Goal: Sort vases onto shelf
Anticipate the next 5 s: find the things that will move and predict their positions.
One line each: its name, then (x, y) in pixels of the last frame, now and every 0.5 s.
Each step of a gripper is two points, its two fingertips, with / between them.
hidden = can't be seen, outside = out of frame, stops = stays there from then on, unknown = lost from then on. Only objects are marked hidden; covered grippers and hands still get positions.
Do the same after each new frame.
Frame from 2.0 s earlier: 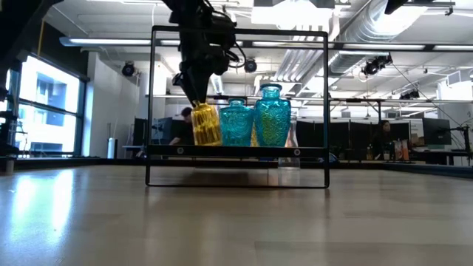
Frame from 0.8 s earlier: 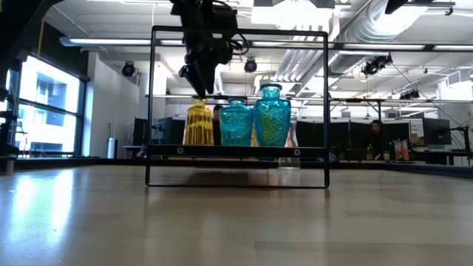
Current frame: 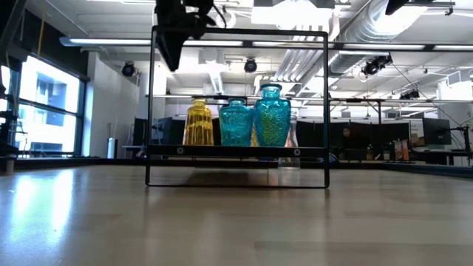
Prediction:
robot's left gripper: (173, 70)/(175, 69) (159, 92)/(159, 92) (173, 92)/(173, 92) (178, 103)/(178, 103) (189, 108)/(189, 108) (178, 108)/(178, 108) (177, 109)/(177, 109) (179, 108)/(179, 108) (189, 109)/(189, 109) (200, 108)/(200, 108) (184, 110)/(184, 110)

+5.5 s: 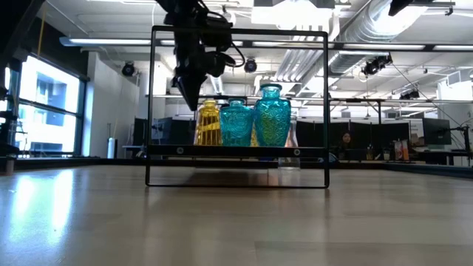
yellow ribbed glass vase: (210, 124) (215, 124) (220, 124) (220, 124) (222, 124) (226, 124) (229, 124) (232, 124) stops
robot's left gripper: (193, 110)/(193, 110) (203, 109)/(203, 109) (213, 106)/(213, 106) (203, 109)/(203, 109) (210, 108)/(210, 108) (215, 106)/(215, 106) (220, 105)/(220, 105) (223, 104)/(223, 104) (227, 102)/(227, 102) (196, 105)/(196, 105) (174, 18)/(174, 18)

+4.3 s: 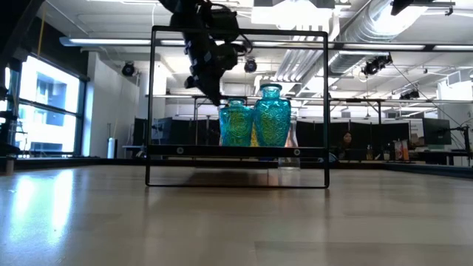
robot's left gripper: (218, 105)/(218, 105) (183, 61)/(183, 61) outside outside outside outside outside outside outside outside outside
robot's right gripper: (393, 16)/(393, 16) (393, 16)/(393, 16) (406, 4)/(406, 4) outside/(442, 4) (467, 18)/(449, 37) outside (471, 41)/(454, 53) outside outside outside outside

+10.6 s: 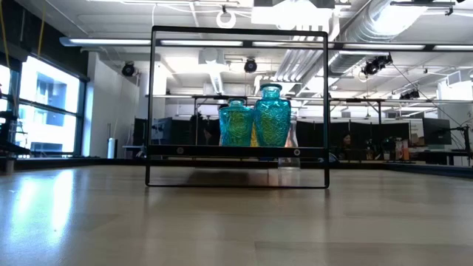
clear textured conical vase: hidden hidden hidden hidden (469, 129) (421, 120) (371, 100) (321, 52) (287, 27) (257, 34) (226, 42)
robot's right gripper: outside outside outside outside outside (424, 80)/(426, 79) (379, 61)/(384, 62) (343, 18)/(348, 21) outside/(311, 3) (260, 15)/(264, 19) (243, 21)/(245, 24)

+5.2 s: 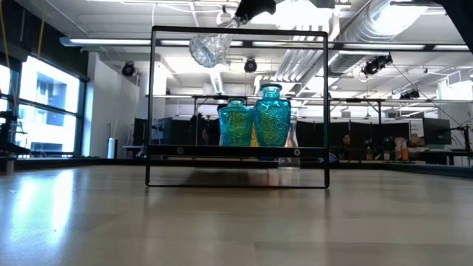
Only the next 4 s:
clear textured conical vase: (214, 45) (214, 82) (214, 118) (211, 125) (197, 124) (120, 141) (48, 153) (29, 152) (27, 151)
robot's left gripper: outside outside outside outside (105, 40)/(101, 36) (124, 122)/(114, 123) (105, 132)/(95, 127) (76, 130)/(80, 132) (64, 129)/(82, 134)
robot's right gripper: (238, 18)/(240, 22) (226, 30)/(225, 33) (213, 48)/(212, 49) (207, 42)/(207, 43) (225, 27)/(224, 30) outside outside outside outside

